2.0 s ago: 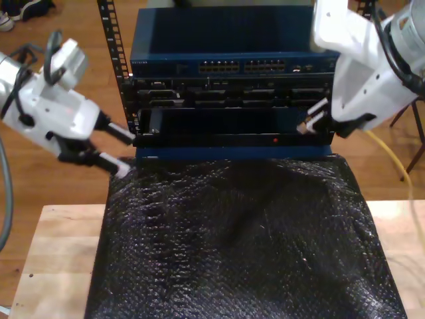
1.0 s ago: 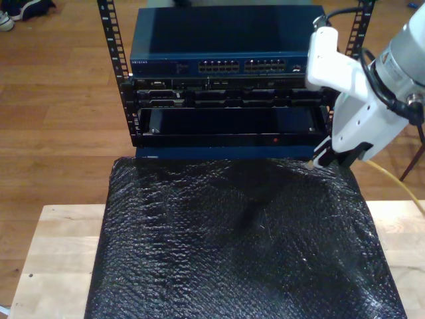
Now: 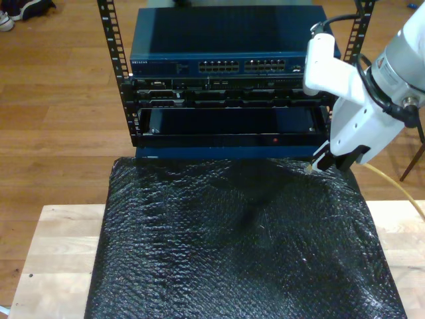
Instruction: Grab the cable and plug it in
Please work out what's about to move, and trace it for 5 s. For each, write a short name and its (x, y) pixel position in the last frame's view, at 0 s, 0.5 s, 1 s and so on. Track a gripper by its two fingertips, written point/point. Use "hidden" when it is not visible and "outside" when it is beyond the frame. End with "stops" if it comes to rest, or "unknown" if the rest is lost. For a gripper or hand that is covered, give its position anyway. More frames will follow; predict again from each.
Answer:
yellow ethernet cable: (372, 168) (371, 174) (370, 193) (368, 172) (366, 171) (363, 171) (362, 179) (362, 190) (360, 189) (358, 187) (362, 194)
robot's right gripper: (324, 166)/(324, 160) (322, 171)/(323, 165) (322, 193)/(322, 187) (308, 148)/(309, 142) (298, 124)/(298, 118) (287, 89)/(287, 83) (269, 104)/(269, 98) (259, 115)/(258, 110) (256, 102)/(255, 96) (259, 75)/(259, 69) (264, 87)/(265, 82)

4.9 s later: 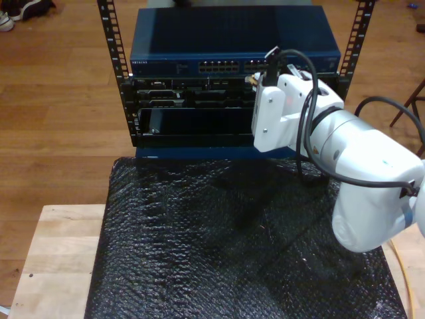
yellow ethernet cable: (363, 195) (361, 189) (361, 186) (362, 184) (364, 182) (363, 183) (362, 184) (361, 184) (360, 185) (359, 184) (359, 180)
robot's right gripper: (264, 84)/(264, 79) (266, 81)/(266, 76) (266, 81)/(267, 76) (278, 73)/(279, 69) (286, 69)/(287, 65) (293, 72)/(294, 68) (289, 76)/(291, 72) (288, 72)/(289, 68) (287, 77)/(288, 74) (287, 78)/(287, 74) (288, 72)/(289, 69)

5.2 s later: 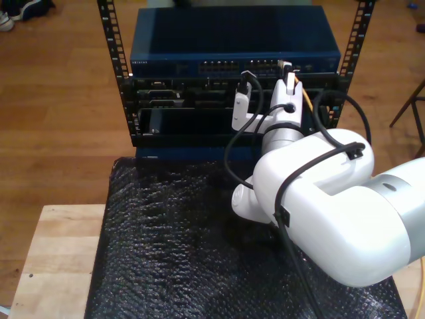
yellow ethernet cable: (360, 178) (361, 178) (361, 178) (362, 176) (364, 173) (366, 168) (366, 168) (365, 169) (366, 168) (362, 176) (360, 179)

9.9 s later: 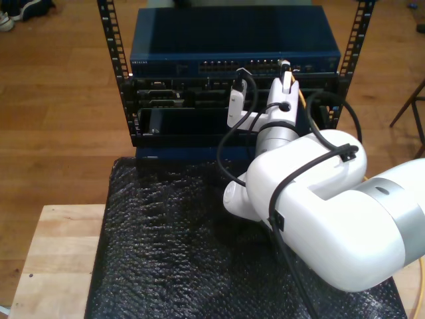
robot's right gripper: (286, 71)/(287, 67) (286, 74)/(287, 70) (286, 76)/(287, 72) (286, 75)/(287, 72) (286, 75)/(286, 72) (286, 75)/(287, 72) (285, 75)/(286, 71) (284, 73)/(285, 69) (288, 68)/(288, 64) (284, 78)/(286, 68) (285, 86)/(288, 68)

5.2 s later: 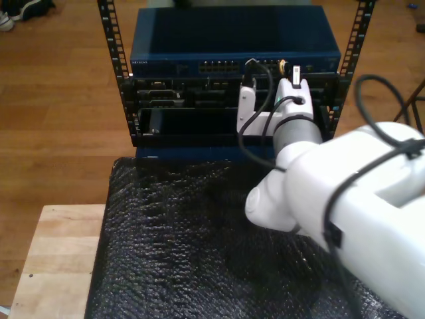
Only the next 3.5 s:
robot's right gripper: (287, 90)/(290, 71) (314, 118)/(317, 83) outside outside outside outside outside outside

